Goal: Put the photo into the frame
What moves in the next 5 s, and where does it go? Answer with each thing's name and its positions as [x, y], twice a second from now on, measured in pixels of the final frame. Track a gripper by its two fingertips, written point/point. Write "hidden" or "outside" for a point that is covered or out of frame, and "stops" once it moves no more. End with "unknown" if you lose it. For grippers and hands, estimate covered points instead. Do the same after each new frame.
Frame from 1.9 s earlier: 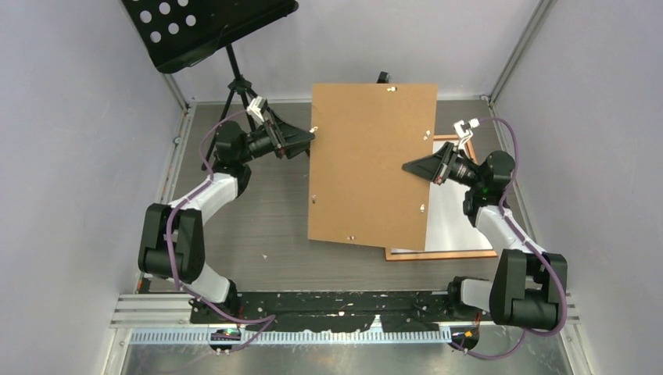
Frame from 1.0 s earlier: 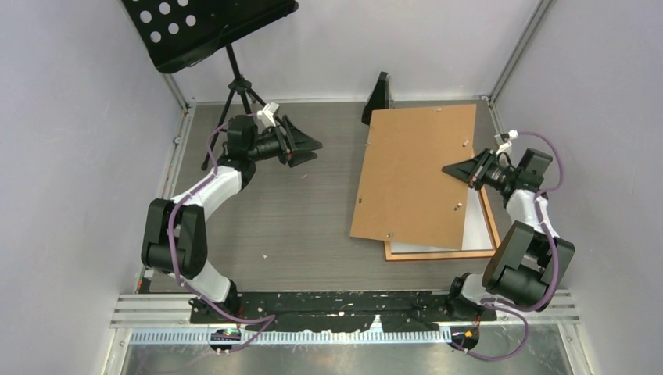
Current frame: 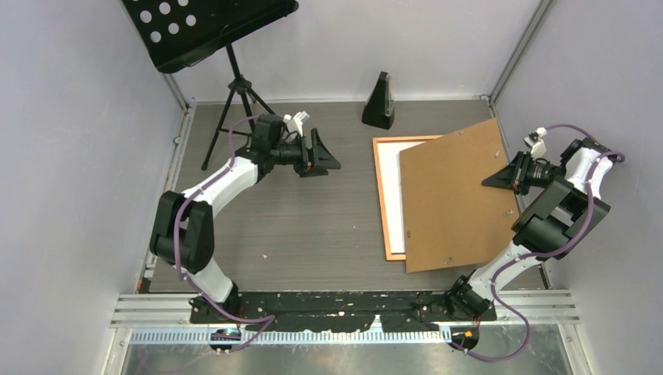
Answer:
brown backing board: [456, 200] [455, 188] [449, 180] [445, 178] [441, 180] [437, 182] [435, 185] [433, 187] [431, 189] [423, 191] [409, 196]
wooden picture frame: [436, 198] [436, 198] [436, 198] [436, 198] [436, 198] [436, 198] [434, 198] [432, 199] [430, 200] [422, 201] [409, 204]
white photo sheet: [436, 197] [436, 197] [436, 197] [436, 197] [436, 197] [436, 197] [434, 197] [432, 198] [430, 199] [422, 200] [409, 203]
robot's right gripper: [484, 183]/[484, 183] [480, 172]/[481, 172] [477, 162]/[477, 163] [469, 162]/[469, 162] [465, 163]/[465, 163] [460, 164]/[460, 165] [456, 170]/[456, 170] [457, 172]/[457, 172] [454, 173]/[454, 174] [449, 177]/[449, 177] [434, 184]/[434, 184]

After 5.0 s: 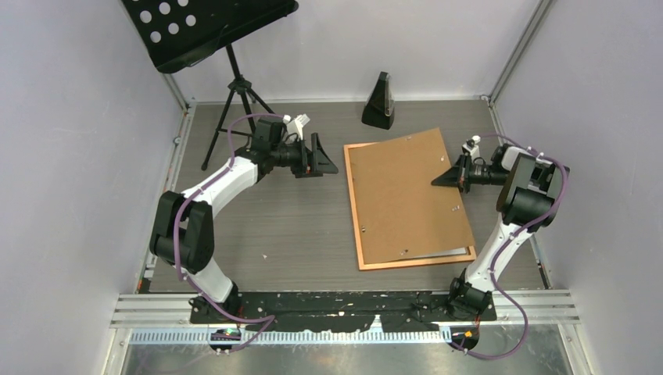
brown backing board: [407, 197] [396, 199] [394, 201] [394, 202] [394, 202] [394, 204] [395, 205] [395, 205] [395, 205] [389, 205] [378, 205]
wooden picture frame: [408, 204] [397, 205] [395, 205] [395, 205] [395, 205] [395, 205] [395, 205] [395, 205] [395, 205] [389, 205] [378, 205]
white photo sheet: [408, 203] [397, 204] [395, 204] hidden hidden hidden hidden hidden hidden hidden hidden
robot's left gripper: [323, 174]/[338, 170] [323, 175]/[337, 171] [323, 175]/[337, 171] [322, 174]/[336, 170] [321, 173]/[335, 169] [320, 172]/[334, 167] [318, 171]/[333, 166] [314, 173]/[332, 167] [311, 180]/[330, 173] [310, 188]/[330, 180] [310, 197]/[330, 188]
robot's right gripper: [432, 184]/[432, 184] [419, 185]/[420, 186] [418, 188]/[422, 192] [422, 186]/[431, 191] [424, 186]/[436, 189] [427, 188]/[440, 191] [426, 186]/[439, 187] [431, 186]/[447, 185] [432, 199]/[447, 197] [427, 205]/[441, 203] [417, 209]/[429, 209]

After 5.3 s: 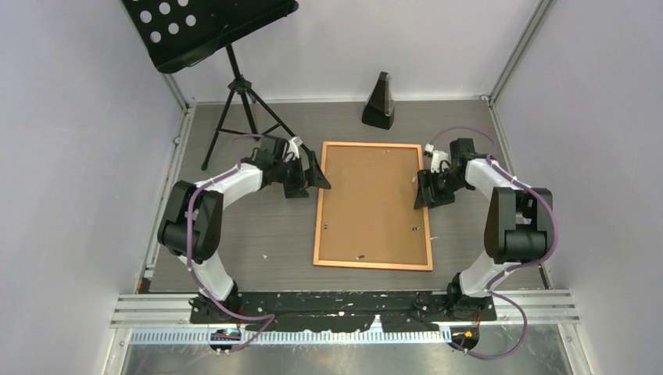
robot's left gripper: [309, 195]/[330, 186] [303, 190]/[325, 183] [296, 183]/[318, 178] [297, 181]/[318, 176] [297, 179]/[317, 171] [297, 179]/[317, 171] [298, 178]/[317, 169] stops
robot's right gripper: [415, 207]/[429, 206] [387, 165]/[400, 159] [336, 154]/[347, 145] [332, 156]/[342, 147] [329, 158]/[339, 149] [327, 163]/[336, 154] [330, 160]/[341, 154] [330, 156]/[341, 153] [330, 158]/[340, 153] [330, 160]/[340, 154] [331, 165]/[343, 157]

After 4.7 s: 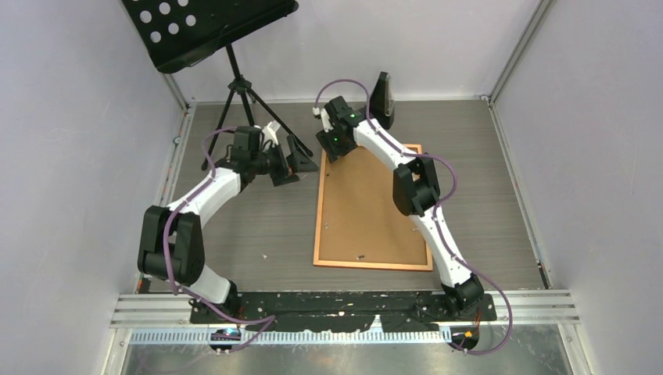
robot's left gripper: [299, 178]/[317, 167] [298, 176]/[315, 165] [298, 176]/[315, 166] [298, 177]/[315, 167] [312, 182]/[334, 183] [335, 211]/[354, 223] [339, 228]/[359, 238] [342, 232]/[361, 240] stops

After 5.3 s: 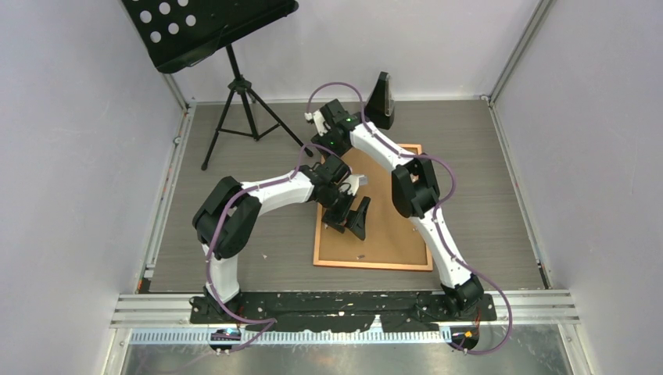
robot's right gripper: [327, 164]/[337, 155] [328, 163]/[338, 155] [329, 160]/[340, 151] [329, 159]/[341, 150] [330, 158]/[342, 149] [330, 158]/[342, 147] [330, 158]/[340, 146] [330, 158]/[339, 145] [332, 156]/[342, 143] [339, 154]/[348, 141] [343, 155]/[352, 144]

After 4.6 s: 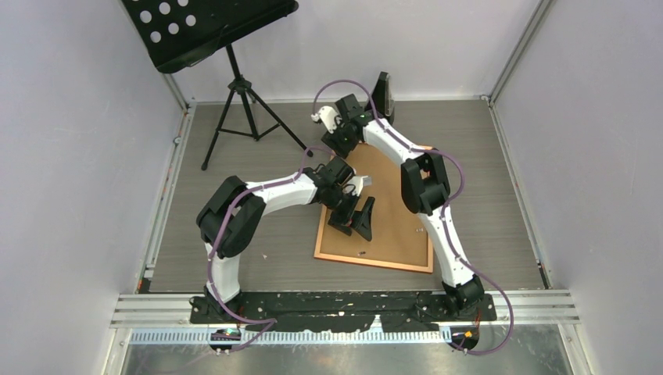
robot's left gripper: [351, 235]/[371, 239] [351, 235]/[371, 239] [351, 235]/[371, 239] [351, 235]/[371, 239] [350, 235]/[371, 240] [349, 219]/[368, 227] [309, 192]/[330, 193] [303, 205]/[325, 203] [309, 204]/[327, 203] [318, 204]/[334, 204] [326, 206]/[331, 206]
robot's right gripper: [340, 155]/[348, 142] [345, 152]/[354, 142] [338, 155]/[348, 145] [338, 155]/[348, 145] [345, 151]/[357, 143] [370, 149]/[385, 140] [369, 199]/[381, 187] [350, 210]/[359, 195] [354, 213]/[363, 198] [376, 208]/[386, 194] [410, 210]/[422, 197]

